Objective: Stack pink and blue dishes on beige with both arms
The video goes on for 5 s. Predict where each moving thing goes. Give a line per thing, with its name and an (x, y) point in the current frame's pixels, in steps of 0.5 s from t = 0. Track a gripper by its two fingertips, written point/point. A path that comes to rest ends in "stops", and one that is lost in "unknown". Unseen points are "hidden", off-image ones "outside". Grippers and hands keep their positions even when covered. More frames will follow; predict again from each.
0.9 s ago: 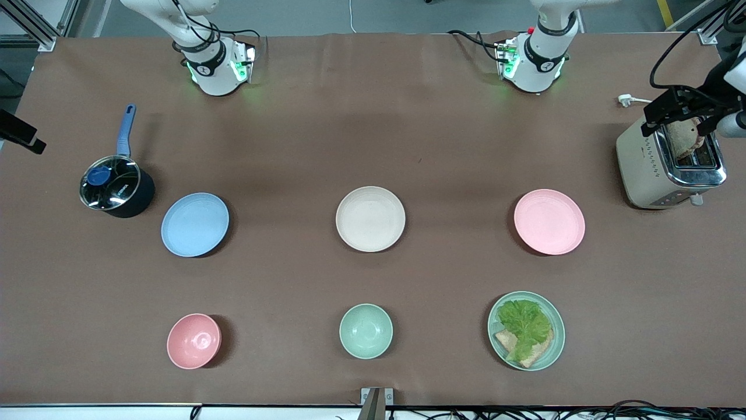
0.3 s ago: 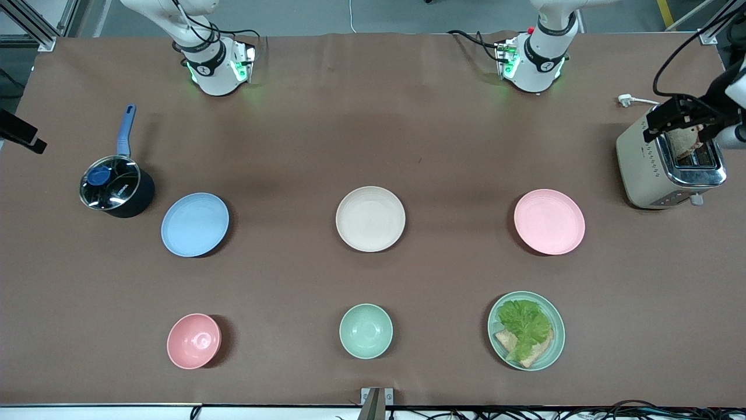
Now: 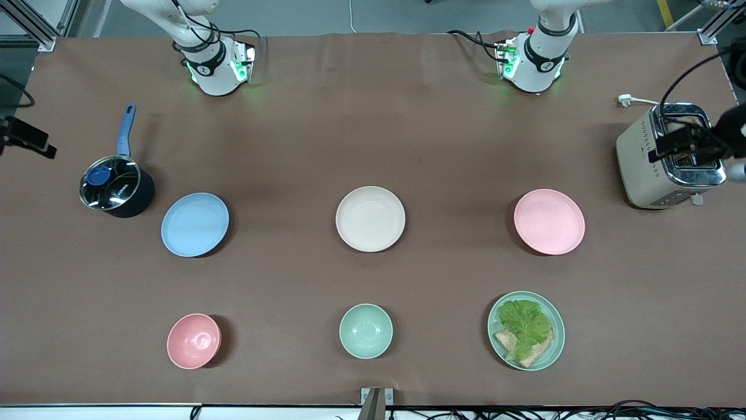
pink plate: (549, 222) (549, 222) (549, 222) (549, 222) (549, 222) (545, 223) (494, 228) (448, 227) (406, 221) (373, 216) (371, 217)
blue plate: (195, 224) (195, 224) (195, 224) (195, 224) (195, 224) (195, 224) (199, 224) (200, 224) (198, 222) (212, 223) (284, 229)
robot's left gripper: (651, 158)/(694, 161) (638, 196)/(664, 206) (601, 226)/(620, 235) (579, 229)/(592, 235) (574, 228)/(583, 233) (578, 232)/(579, 233) (546, 240)/(547, 240) (466, 227)/(467, 228) (419, 213)/(421, 213) (403, 212)/(405, 212) (400, 215)/(409, 215)
robot's right gripper: (5, 151)/(53, 154) (70, 219)/(107, 221) (124, 242)/(155, 241) (150, 236)/(176, 234) (157, 234)/(177, 230) (160, 233)/(176, 230) (166, 232)/(175, 230) (162, 225)/(164, 225) (130, 218)/(132, 218) (172, 219)/(174, 219) (249, 220)/(251, 221)

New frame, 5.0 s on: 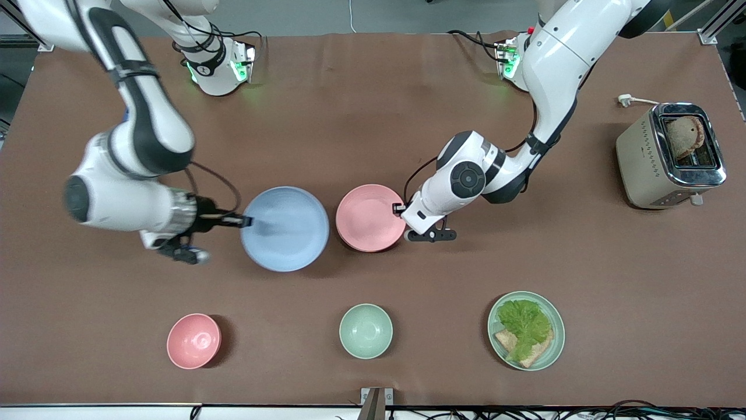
blue plate: (284, 229) (339, 212) (365, 209) (367, 211) (369, 214) stops
robot's left gripper: (400, 215)/(409, 215) (464, 254)/(497, 250) (577, 251)/(623, 247) (625, 189)/(679, 190) (630, 136)/(684, 136) (632, 133)/(685, 133) (630, 134)/(682, 134) (634, 134)/(684, 134) (641, 135)/(692, 133) stops
robot's right gripper: (249, 220)/(251, 221) (307, 203)/(308, 203) (334, 200)/(335, 201) (335, 202)/(337, 203) (335, 203)/(339, 204) (320, 210)/(335, 213) (206, 189)/(239, 198) (52, 162)/(95, 173) (2, 123)/(52, 133) stops

